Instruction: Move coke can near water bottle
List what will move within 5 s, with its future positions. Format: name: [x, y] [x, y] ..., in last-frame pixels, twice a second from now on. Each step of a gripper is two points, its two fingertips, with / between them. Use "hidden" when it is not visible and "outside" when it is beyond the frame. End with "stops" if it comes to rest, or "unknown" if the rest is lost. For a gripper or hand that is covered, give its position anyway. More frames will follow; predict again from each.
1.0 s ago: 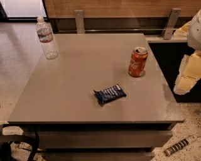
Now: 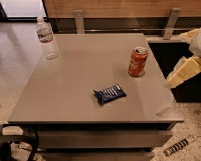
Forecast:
red coke can: [138, 62] [138, 62] [138, 62] [138, 62] [138, 62] [138, 62] [138, 62] [138, 61] [139, 60] [137, 58] [136, 55]
robot gripper: [166, 85]/[179, 37] [156, 81]/[177, 39] [146, 77]/[174, 42] [139, 74]/[172, 44] [138, 72]/[170, 44] [133, 69]/[163, 44] [130, 66]/[155, 46] [129, 63]/[148, 48] [131, 58]/[143, 50] [130, 57]/[142, 49] [129, 54]/[140, 46]

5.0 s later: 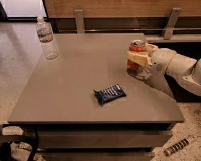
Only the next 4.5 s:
red coke can: [136, 55] [125, 45] [109, 40] [91, 38] [76, 41] [67, 50] [62, 55] [59, 56] [58, 57] [58, 57]
robot gripper: [129, 54]/[140, 46] [117, 45]/[129, 34] [100, 41]/[113, 29] [82, 39]/[94, 26] [67, 42]/[78, 30] [58, 51]/[68, 39] [54, 55]/[63, 43] [51, 57]/[60, 45] [50, 58]/[59, 46] [49, 58]/[58, 46]

